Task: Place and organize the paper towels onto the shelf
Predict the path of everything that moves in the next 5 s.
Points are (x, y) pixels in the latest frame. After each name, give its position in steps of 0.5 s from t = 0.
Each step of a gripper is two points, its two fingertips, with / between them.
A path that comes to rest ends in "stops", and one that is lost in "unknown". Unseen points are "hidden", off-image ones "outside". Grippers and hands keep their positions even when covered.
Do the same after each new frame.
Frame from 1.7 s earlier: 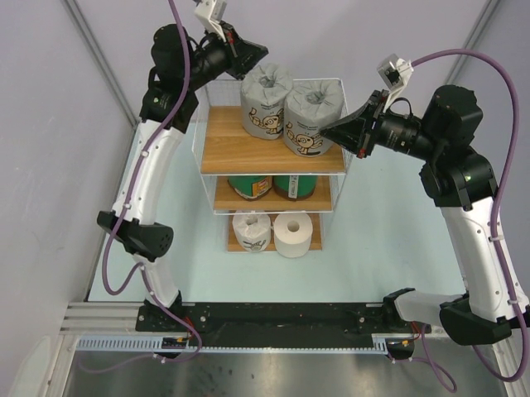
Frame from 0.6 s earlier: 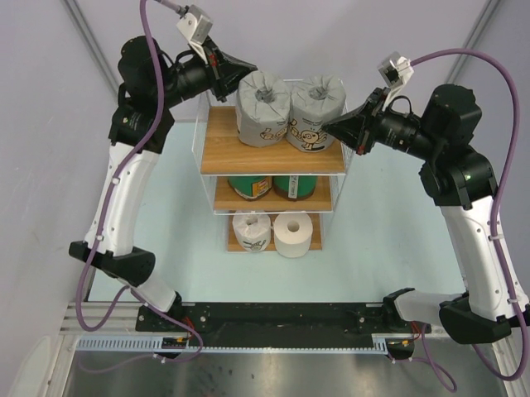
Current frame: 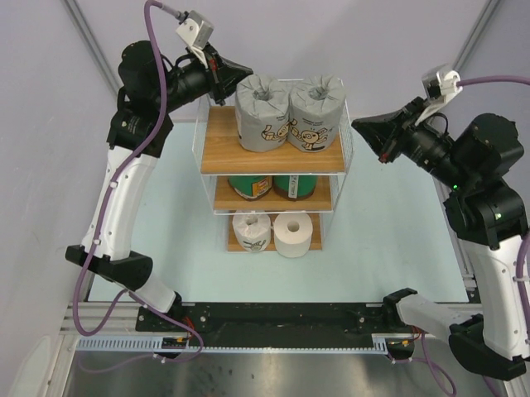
grey wrapped paper roll: (262, 112) (260, 113) (259, 113) (253, 114) (248, 114) stops
grey wrapped paper roll: (316, 113) (313, 114) (311, 115) (306, 118) (301, 121) stops
robot's left gripper: (253, 71)/(253, 71) (253, 74)/(253, 74) (253, 75)/(253, 75) (242, 75)/(242, 75) (223, 66)/(223, 66) (158, 102)/(158, 102) (186, 195)/(186, 195) (200, 214)/(200, 214) (216, 208)/(216, 208) (229, 210)/(229, 210) (231, 217)/(231, 217)
robot's right gripper: (353, 120)/(353, 120) (351, 87)/(351, 87) (337, 92)/(337, 92) (323, 97)/(323, 97) (340, 85)/(340, 85) (410, 107)/(410, 107) (375, 192)/(375, 192) (351, 219)/(351, 219) (345, 201)/(345, 201) (330, 209)/(330, 209) (319, 215)/(319, 215)

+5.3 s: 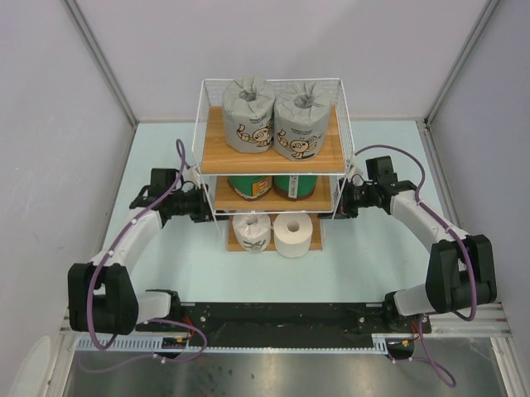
robot's left gripper: (229, 217)/(229, 217) (235, 225)/(235, 225) (235, 226)/(235, 226) (236, 226)/(236, 226) (236, 227)/(236, 227) (237, 228)/(237, 228) (239, 229)/(239, 229) (240, 230)/(240, 230) (241, 230)/(241, 230) (242, 229)/(242, 229) (247, 232)/(247, 232)
robot's right gripper: (319, 216)/(319, 216) (318, 216)/(318, 216) (315, 219)/(315, 219) (317, 226)/(317, 226) (313, 233)/(313, 233) (310, 234)/(310, 234) (307, 234)/(307, 234) (305, 228)/(305, 228) (306, 227)/(306, 227) (316, 222)/(316, 222) (314, 225)/(314, 225)

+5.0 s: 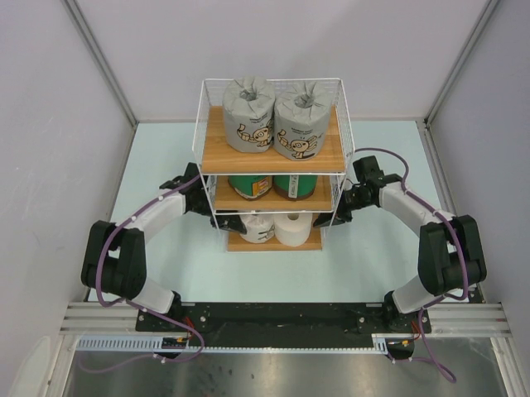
robot's right gripper: (314, 225)/(314, 225) (310, 224)/(310, 224) (308, 219)/(308, 219) (311, 219)/(311, 219) (318, 215)/(318, 215) (319, 215)/(319, 215) stops

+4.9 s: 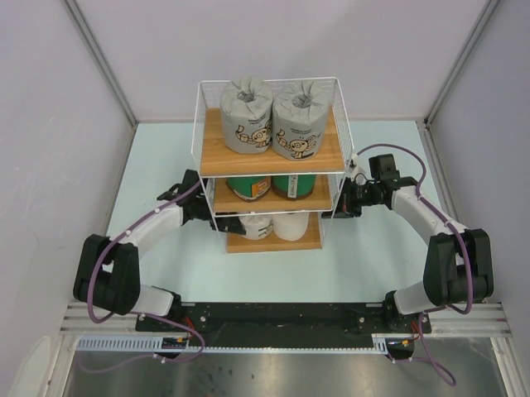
robot's left gripper: (246, 233)/(246, 233) (249, 232)/(249, 232) (251, 231)/(251, 231) (245, 222)/(245, 222) (239, 212)/(239, 212) (226, 204)/(226, 204) (226, 186)/(226, 186) (239, 190)/(239, 190) (239, 199)/(239, 199) (230, 195)/(230, 195) (193, 192)/(196, 190)
robot's right gripper: (323, 215)/(323, 215) (322, 216)/(322, 216) (322, 216)/(322, 216) (322, 216)/(322, 216) (322, 216)/(322, 216) (322, 216)/(322, 216) (323, 216)/(323, 216) (323, 217)/(323, 217) (323, 217)/(323, 217) (328, 213)/(328, 213) (349, 192)/(357, 196)

